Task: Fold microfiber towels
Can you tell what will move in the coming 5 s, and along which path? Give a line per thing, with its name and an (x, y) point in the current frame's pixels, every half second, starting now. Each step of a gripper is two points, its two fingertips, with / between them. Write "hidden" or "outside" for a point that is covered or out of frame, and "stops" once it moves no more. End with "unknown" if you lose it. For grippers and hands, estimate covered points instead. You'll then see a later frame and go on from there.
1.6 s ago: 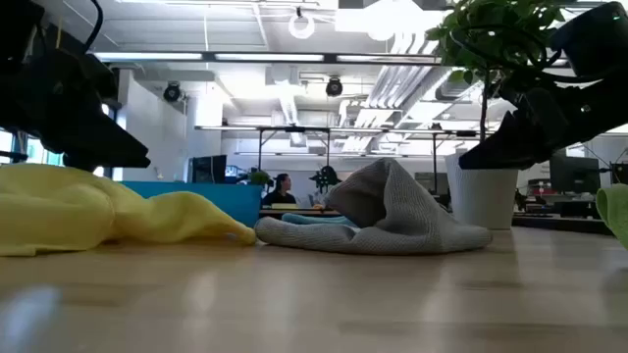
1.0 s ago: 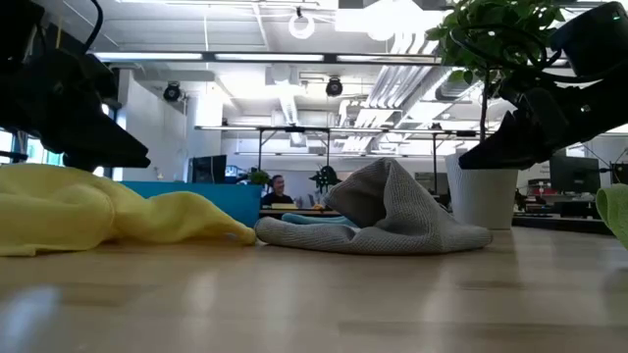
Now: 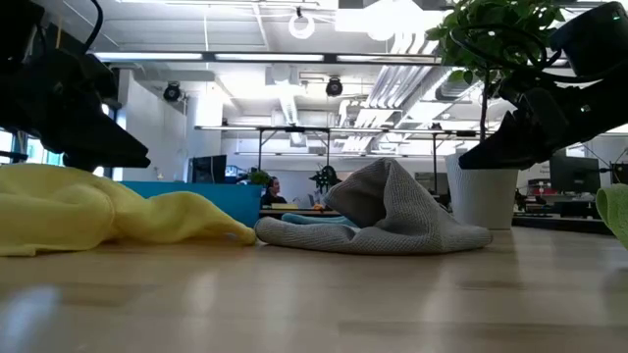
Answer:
robot's left gripper: (147, 155)/(144, 146) (147, 155)/(144, 146) (147, 155)/(144, 146) (147, 155)/(145, 145) (154, 138)/(152, 126) (170, 87)/(169, 69) (171, 89)/(172, 68) (173, 61)/(173, 41) outside outside (253, 37)/(255, 16)
robot's right gripper: (458, 162)/(458, 165) (458, 162)/(458, 165) (458, 162)/(458, 165) (458, 162)/(458, 165) (458, 162)/(458, 165) (458, 162)/(458, 165) (446, 127)/(447, 136) (442, 66)/(442, 79) (412, 35)/(414, 48) (394, 65)/(398, 75) (380, 123)/(387, 133)

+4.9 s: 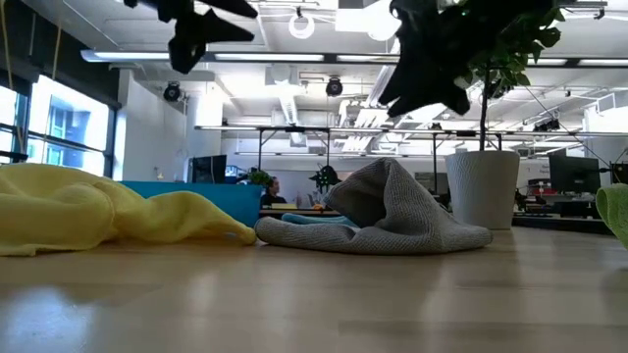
gray microfiber towel: (381, 218) (386, 218) (391, 218) (422, 223) (520, 225) (549, 223) (551, 223) (551, 223) (551, 223) (551, 223) (535, 218)
yellow microfiber towel: (98, 213) (98, 213) (98, 213) (98, 213) (98, 213) (84, 212) (73, 211) (49, 201) (71, 218) stops
robot's left gripper: (253, 29)/(255, 9) (244, 41)/(245, 16) (200, 76)/(195, 56) (196, 172)/(196, 167) (217, 179)/(218, 175) (153, 236)/(150, 235) outside outside outside outside outside
robot's right gripper: (379, 107)/(387, 117) (365, 181)/(373, 189) (390, 203)/(395, 209) (433, 230)/(437, 230) (548, 243)/(547, 237) (581, 205)/(583, 199) (501, 192)/(510, 192) (454, 175)/(463, 180) (476, 186)/(485, 188) (523, 199)/(535, 201) (555, 211)/(565, 212)

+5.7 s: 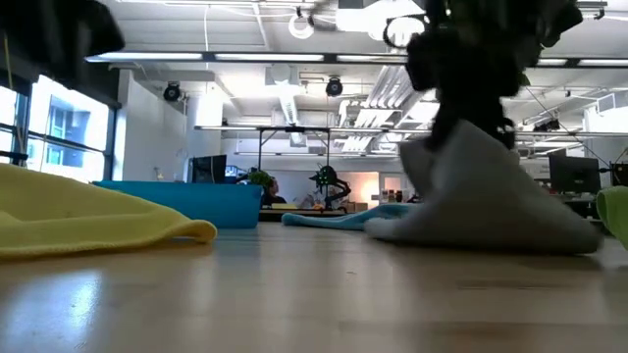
gray microfiber towel: (477, 200) (312, 153) (314, 143) (310, 135) (312, 135) (311, 129) (303, 134) (272, 167) (263, 184) (263, 160) (243, 141)
robot's left gripper: (82, 76)/(60, 55) (263, 42)/(266, 23) (281, 51)/(286, 37) (276, 54)/(279, 39) (261, 86)/(267, 73) (277, 98)/(285, 88) (276, 96)/(276, 95) (162, 136)/(162, 136) (176, 119)/(176, 119) outside outside
robot's right gripper: (426, 147)/(426, 148) (329, 38)/(329, 38) (330, 30)/(330, 30) (322, 20)/(322, 20) (322, 31)/(322, 31) (320, 25)/(320, 25) (320, 25)/(321, 26) (353, 66)/(353, 88) (345, 73)/(344, 90) outside/(317, 10) outside

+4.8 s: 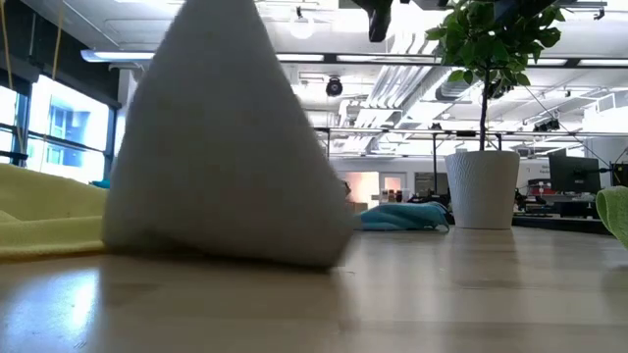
gray microfiber towel: (224, 149) (273, 130) (297, 119) (304, 113) (309, 109) (305, 117) (300, 124) (292, 129) (281, 130) (294, 130) (296, 127)
robot's right gripper: outside outside outside outside/(325, 22) (354, 26)/(349, 50) (350, 33)/(348, 55) (336, 24)/(337, 44) (343, 50)/(344, 68) (324, 26)/(327, 45) (314, 16)/(318, 35) (319, 34)/(322, 52)

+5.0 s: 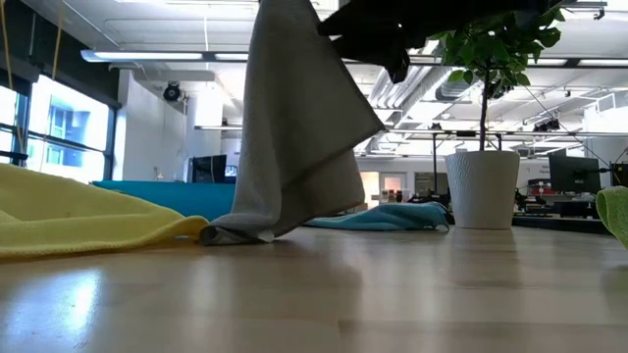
gray microfiber towel: (296, 127) (297, 126) (303, 126) (336, 124) (356, 118) (332, 121) (326, 125) (319, 157) (308, 163) (309, 181) (313, 204)
robot's left gripper: outside outside outside outside outside (254, 35)/(254, 35) (257, 33)/(257, 33) (210, 84)/(210, 84) (148, 86)/(148, 86) (207, 134)/(207, 134) (199, 181)/(198, 181)
robot's right gripper: (319, 34)/(322, 52) (341, 83)/(344, 97) (343, 89)/(343, 90) (383, 46)/(383, 47) (411, 7)/(411, 7) (397, 37)/(397, 37) (393, 47)/(393, 47) (433, 120)/(433, 120) (467, 140)/(467, 140) (424, 158)/(424, 158) (400, 194)/(400, 194)

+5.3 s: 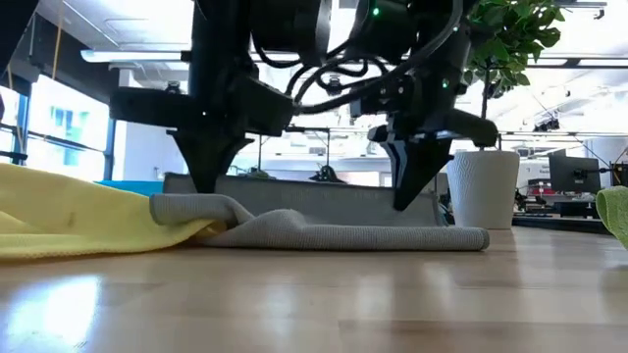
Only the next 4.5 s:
gray microfiber towel: (316, 218) (317, 221) (317, 222) (317, 222) (317, 223) (320, 224) (323, 226) (331, 227) (343, 227) (355, 227)
robot's left gripper: (207, 191)/(206, 192) (214, 194)/(214, 194) (215, 196)/(214, 196) (216, 196)/(216, 196) (213, 195)/(213, 195) (219, 193)/(216, 194) (201, 182)/(185, 186) (168, 195)/(152, 190) (122, 181)/(101, 171) (284, 183)/(279, 184)
robot's right gripper: (399, 211)/(399, 211) (395, 215)/(392, 213) (408, 219)/(404, 217) (412, 217)/(408, 214) (390, 214)/(387, 211) (397, 241)/(394, 237) (402, 241)/(398, 237) (429, 238)/(425, 233) stops

